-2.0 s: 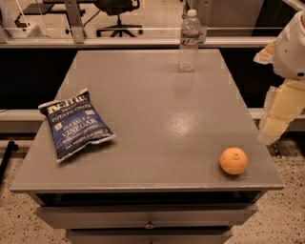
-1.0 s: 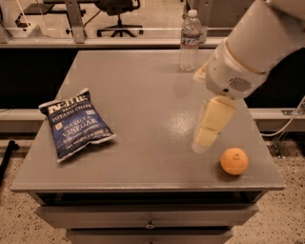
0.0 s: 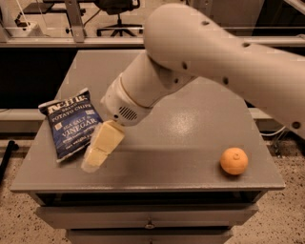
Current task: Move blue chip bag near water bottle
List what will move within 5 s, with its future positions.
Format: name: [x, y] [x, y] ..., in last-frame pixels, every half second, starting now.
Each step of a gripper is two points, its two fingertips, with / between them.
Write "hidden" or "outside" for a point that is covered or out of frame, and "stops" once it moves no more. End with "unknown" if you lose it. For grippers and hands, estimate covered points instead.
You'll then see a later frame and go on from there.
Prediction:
blue chip bag: [76, 125] [76, 125] [73, 125] [71, 125] [76, 119] [97, 106] [114, 95] [127, 90] [156, 79] [182, 71] [202, 68]
robot gripper: [88, 168]/[102, 102] [66, 168]/[85, 106] [55, 162]/[72, 112] [58, 145]/[66, 121] [66, 131]/[71, 119] [87, 110]/[92, 99] [104, 97]/[109, 87] [117, 91]/[122, 81] [146, 80]/[151, 70] [173, 71]/[177, 62] [193, 69]/[197, 59]

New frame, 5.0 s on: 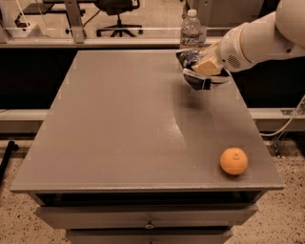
blue chip bag: [202, 68] [212, 66] [218, 64] [222, 61] [226, 61] [225, 62] [218, 65] [217, 69] [219, 72] [218, 74] [215, 76]
robot gripper: [193, 69]/[197, 59] [203, 66]/[207, 58] [209, 63]/[212, 55] [213, 61]/[216, 53] [217, 61]/[220, 53] [216, 62]/[220, 54] [209, 65]/[213, 58] [209, 68]/[213, 61] [211, 72]/[214, 64] [210, 73]/[214, 65] [203, 78]/[214, 62]

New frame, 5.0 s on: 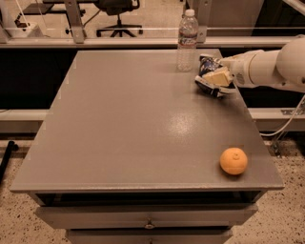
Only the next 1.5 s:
robot gripper: [203, 78]/[214, 62] [197, 82]/[232, 47] [196, 79]/[240, 35] [216, 72]/[259, 23]

